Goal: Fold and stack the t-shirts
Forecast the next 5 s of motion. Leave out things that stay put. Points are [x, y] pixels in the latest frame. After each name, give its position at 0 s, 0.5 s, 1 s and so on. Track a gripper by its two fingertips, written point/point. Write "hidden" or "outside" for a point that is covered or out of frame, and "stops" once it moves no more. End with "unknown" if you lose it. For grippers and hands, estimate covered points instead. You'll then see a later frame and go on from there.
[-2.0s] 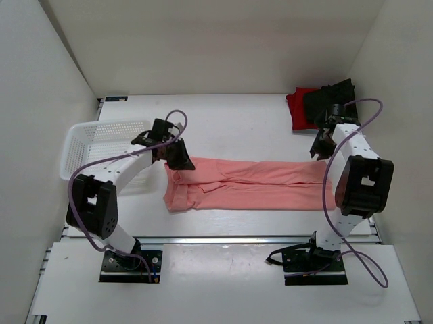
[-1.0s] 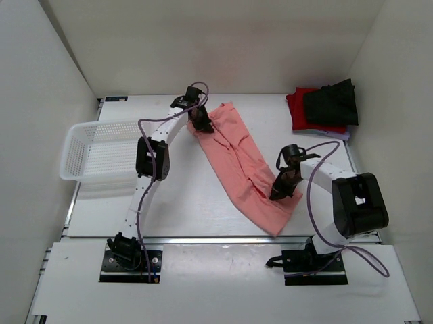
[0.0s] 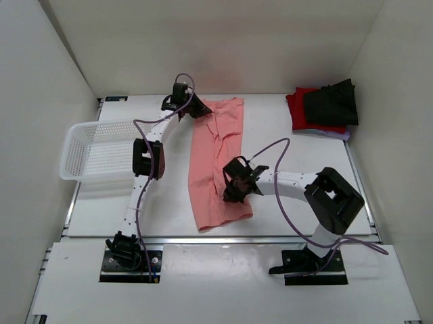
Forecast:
pink t-shirt: [218, 164] [218, 164] [218, 164] [218, 164] [218, 164] [222, 173] [223, 155] [222, 149] stops
robot's left gripper: [211, 111]/[211, 111] [211, 135]/[214, 133] [184, 221]/[190, 218] [191, 221]/[196, 218] [200, 221]/[200, 221] [196, 226]/[196, 226] [195, 183]/[195, 183] [197, 164]/[197, 164] [194, 149]/[197, 145] [196, 170]/[200, 165] [192, 184]/[199, 179]
robot's right gripper: [225, 198]/[226, 199] [250, 192]/[255, 194] [255, 212]/[265, 212] [247, 213]/[258, 214] [243, 217]/[245, 217] [251, 235]/[253, 235] [252, 190]/[253, 190] [247, 162]/[248, 163] [251, 147]/[258, 149] [247, 176]/[257, 179] [241, 187]/[251, 191]

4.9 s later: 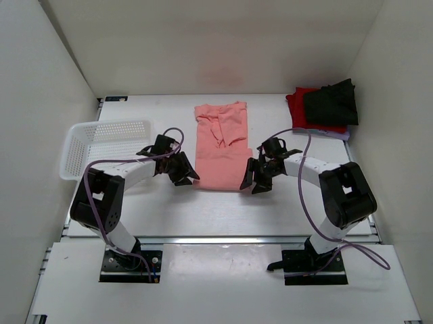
pink t-shirt: [222, 147] [222, 147] [220, 173] [220, 165] [218, 151] [218, 147] [218, 147] [223, 148] [285, 126] [312, 109] [324, 97]
robot's left gripper: [192, 183]/[199, 178] [199, 188]/[199, 188] [196, 219]/[196, 219] [195, 196]/[195, 196] [194, 135]/[195, 134] [188, 120]/[197, 104] [188, 101]/[196, 85] [188, 109]/[196, 92] [195, 117]/[204, 100] [200, 126]/[210, 109] [198, 130]/[209, 113]
robot's right gripper: [241, 188]/[252, 192] [244, 190]/[245, 190] [245, 220]/[247, 220] [248, 200]/[249, 200] [242, 138]/[244, 138] [246, 118]/[257, 123] [231, 141]/[248, 142] [239, 144]/[242, 144] [304, 117]/[307, 117] [323, 94]/[327, 94] [343, 85]/[346, 85]

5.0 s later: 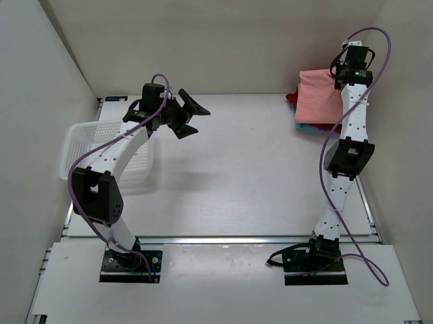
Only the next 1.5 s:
robot's left gripper: [198, 130]/[209, 113] [195, 133]/[206, 117] [191, 139]/[202, 122] [190, 130]/[197, 116]
robot's right gripper: [343, 85]/[346, 85] [349, 83]/[353, 82] [340, 60]/[366, 55] [335, 52]/[371, 49]

